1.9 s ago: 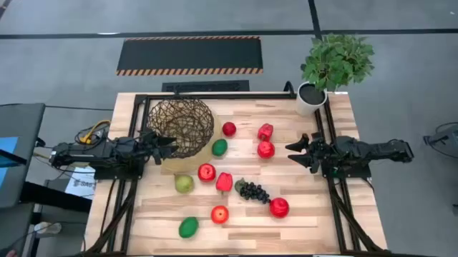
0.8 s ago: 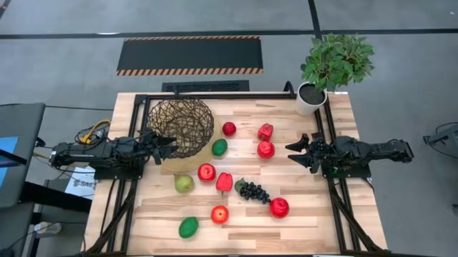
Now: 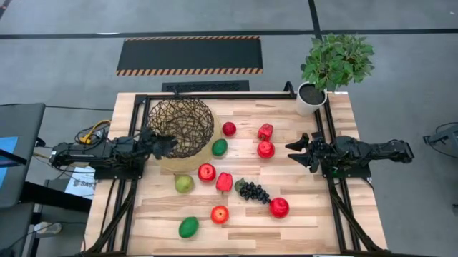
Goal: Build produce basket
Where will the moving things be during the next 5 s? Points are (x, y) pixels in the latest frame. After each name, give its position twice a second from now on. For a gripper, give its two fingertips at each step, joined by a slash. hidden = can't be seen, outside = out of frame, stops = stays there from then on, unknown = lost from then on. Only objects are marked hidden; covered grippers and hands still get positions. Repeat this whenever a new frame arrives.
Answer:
robot's left gripper: (176, 136)/(178, 141) (173, 131)/(177, 135) (176, 132)/(173, 135) (159, 116)/(150, 120) (159, 121)/(157, 129) (158, 121)/(157, 129) (158, 120)/(158, 129) (156, 117)/(159, 125) (150, 118)/(157, 125) (146, 121)/(157, 128) (152, 126)/(161, 136)
robot's right gripper: (286, 155)/(284, 146) (287, 151)/(284, 144) (297, 134)/(292, 130) (297, 118)/(294, 117) (271, 142)/(278, 133) (271, 150)/(278, 139) (264, 150)/(269, 139) (264, 148)/(270, 137) (268, 152)/(275, 143) stops

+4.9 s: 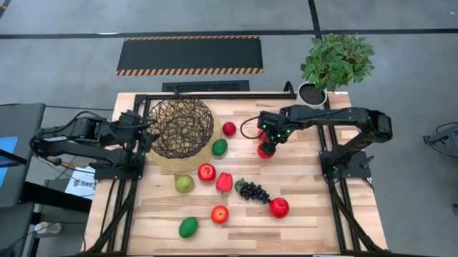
red pomegranate: (266, 149) (266, 149) (266, 149) (266, 149) (266, 149) (266, 149) (266, 149) (266, 149) (267, 149) (267, 149) (254, 139)
robot's left gripper: (150, 126)/(160, 135) (157, 132)/(163, 143) (157, 136)/(163, 146) (157, 137)/(163, 146) (156, 134)/(163, 144) (156, 131)/(164, 141) stops
robot's right gripper: (266, 152)/(277, 140) (268, 155)/(279, 141) (269, 150)/(281, 137) (272, 153)/(284, 139) (274, 153)/(285, 139) (265, 147)/(276, 134) (261, 150)/(272, 138) (260, 150)/(271, 139) (262, 153)/(273, 142) (264, 152)/(272, 143) (259, 150)/(266, 143)

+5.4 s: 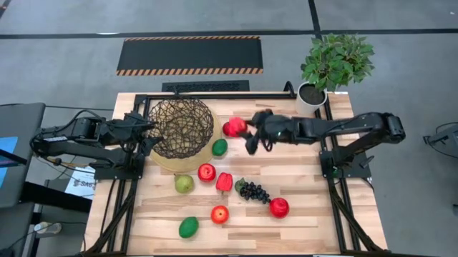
red pomegranate: (237, 126) (214, 118) (205, 135) (192, 113) (185, 113) (187, 115) (189, 115) (191, 118) stops
robot's left gripper: (155, 127)/(163, 138) (155, 124)/(163, 135) (152, 122)/(159, 134) stops
robot's right gripper: (236, 131)/(242, 122) (219, 125)/(220, 113) (213, 136)/(210, 126) (192, 117)/(196, 109) (182, 114)/(188, 107) (187, 118)/(193, 111) (187, 120)/(194, 111) (186, 121)/(194, 111) (190, 117)/(198, 104) (237, 127)/(245, 112) (260, 137)/(270, 124)

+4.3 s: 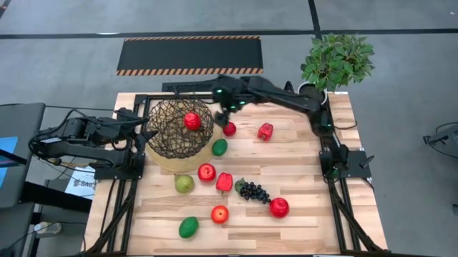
robot's right gripper: (217, 120)/(225, 106) (251, 138)/(260, 122) (262, 137)/(272, 126) (262, 136)/(271, 125) (261, 138)/(269, 127) (262, 140)/(267, 132) (262, 140)/(265, 136) (260, 141)/(261, 135) (267, 143)/(263, 127) (269, 146)/(263, 131) (267, 148)/(264, 136)

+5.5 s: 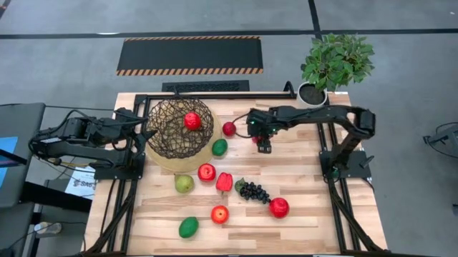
red bell pepper: (259, 136) (233, 124) (219, 122) (206, 122) (194, 123) (193, 129) (194, 136) stops
robot's right gripper: (256, 144)/(258, 132) (226, 130)/(225, 117) (220, 136)/(216, 120) (194, 127)/(196, 114) (189, 131)/(192, 119) (192, 134)/(196, 123) (193, 136)/(197, 122) (202, 135)/(206, 120) (239, 173)/(242, 156) (254, 216)/(262, 196) (256, 215)/(264, 196)

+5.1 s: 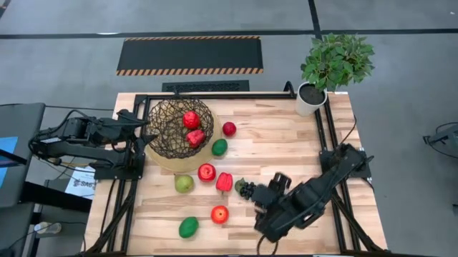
robot's right gripper: (256, 208)/(264, 189) (278, 165)/(290, 151) (285, 179)/(297, 166) (281, 184)/(293, 172) (281, 193)/(294, 178) (278, 194)/(290, 178) (277, 212)/(289, 195) (279, 211)/(288, 193) (283, 202)/(293, 188) (283, 205)/(294, 191) (279, 213)/(289, 198)

